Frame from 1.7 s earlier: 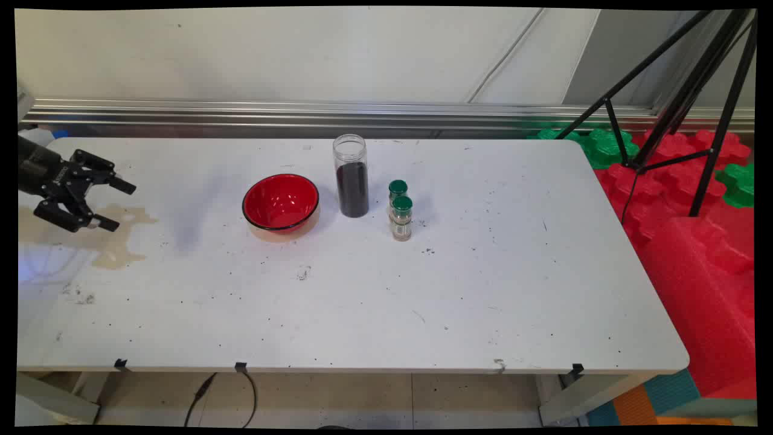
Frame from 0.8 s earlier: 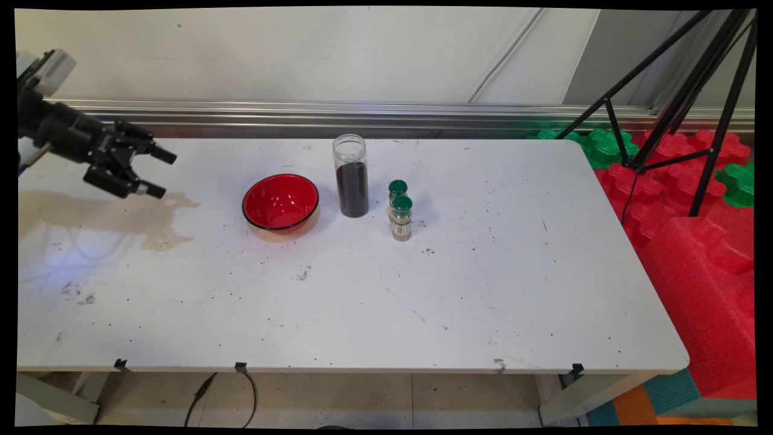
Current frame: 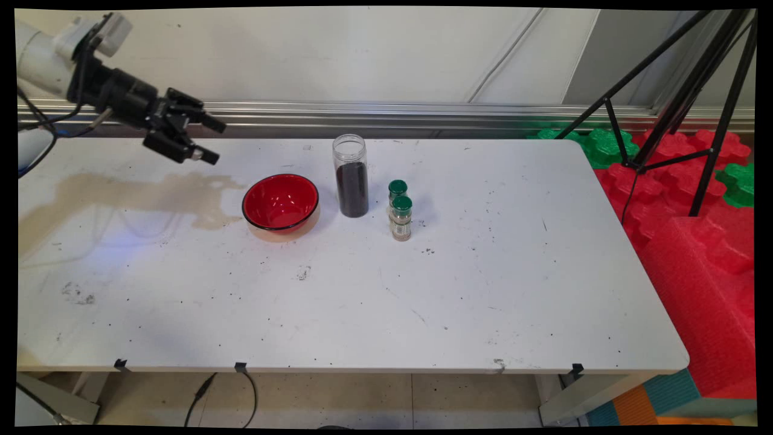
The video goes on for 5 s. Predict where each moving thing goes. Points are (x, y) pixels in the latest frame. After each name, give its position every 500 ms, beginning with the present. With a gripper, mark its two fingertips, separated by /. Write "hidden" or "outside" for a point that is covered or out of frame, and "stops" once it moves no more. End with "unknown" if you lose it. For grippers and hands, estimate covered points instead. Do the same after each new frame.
clear jar of dark grains: (351, 176) (351, 176) (351, 176) (351, 176) (351, 176) (351, 176) (354, 175) (356, 171) (355, 155) (352, 138) (338, 119)
robot gripper: (225, 128)/(217, 160) (262, 121)/(255, 150) (291, 123)/(284, 152) (319, 126)/(313, 156) (341, 138)/(336, 169) (354, 149)/(349, 179) (362, 155)/(357, 182) (366, 155)/(361, 178) (365, 140)/(360, 162) (361, 124)/(358, 145) (347, 107)/(345, 128)

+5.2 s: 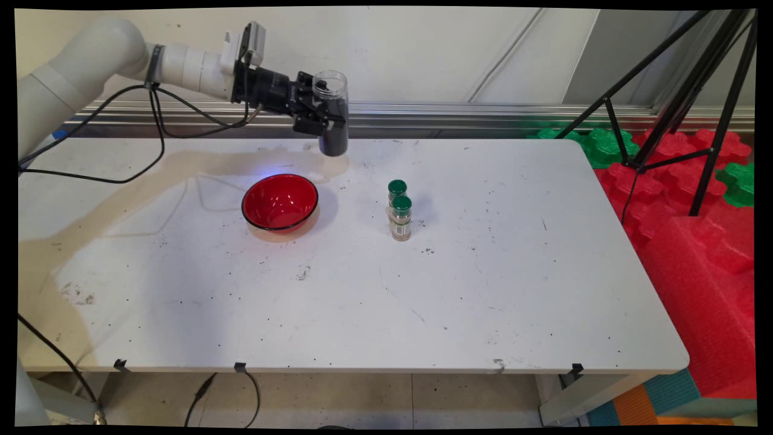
clear jar of dark grains: (332, 114) (319, 108) (307, 110) (296, 115) (288, 120) (284, 124) stops
robot gripper: (341, 100)/(338, 122) (328, 95)/(325, 117) (317, 98)/(313, 121) (306, 103)/(302, 127) (299, 108)/(294, 132) (295, 112)/(290, 136) (292, 117)/(287, 140) (291, 117)/(286, 139) (290, 117)/(285, 138) (290, 116)/(286, 133) (290, 114)/(286, 128)

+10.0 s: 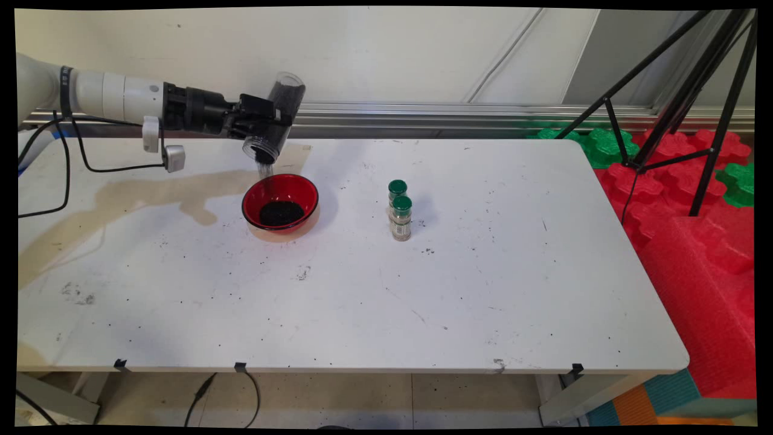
clear jar of dark grains: (274, 117) (273, 121) (271, 126) (269, 123) (269, 116) (271, 105) (277, 91) (291, 84) (312, 86) (332, 95) (350, 109)
robot gripper: (286, 115)/(285, 120) (285, 115)/(283, 125) (283, 115)/(278, 134) (280, 111)/(276, 136) (280, 104)/(274, 129) (281, 93)/(276, 119) (286, 80)/(283, 105) (299, 75)/(297, 96) (322, 78)/(319, 95) (341, 87)/(340, 103) (360, 103)/(360, 115)

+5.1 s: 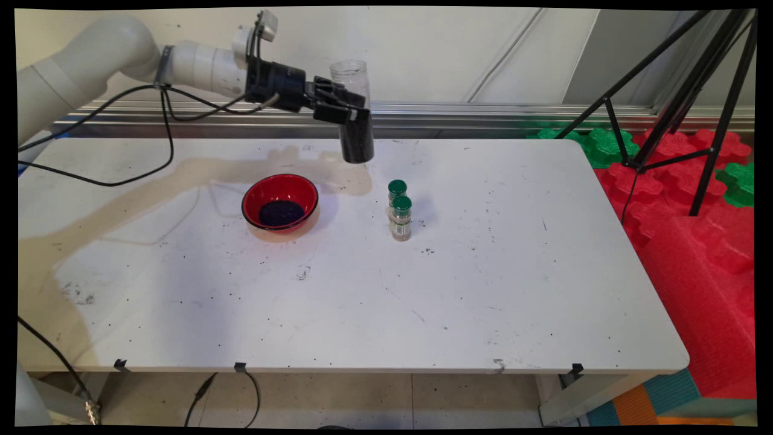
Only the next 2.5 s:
clear jar of dark grains: (353, 111) (365, 125) (371, 137) (374, 144) (374, 149) (374, 151)
robot gripper: (362, 105)/(362, 117) (374, 120)/(375, 132) (381, 130)/(381, 143) (383, 138)/(383, 150) stops

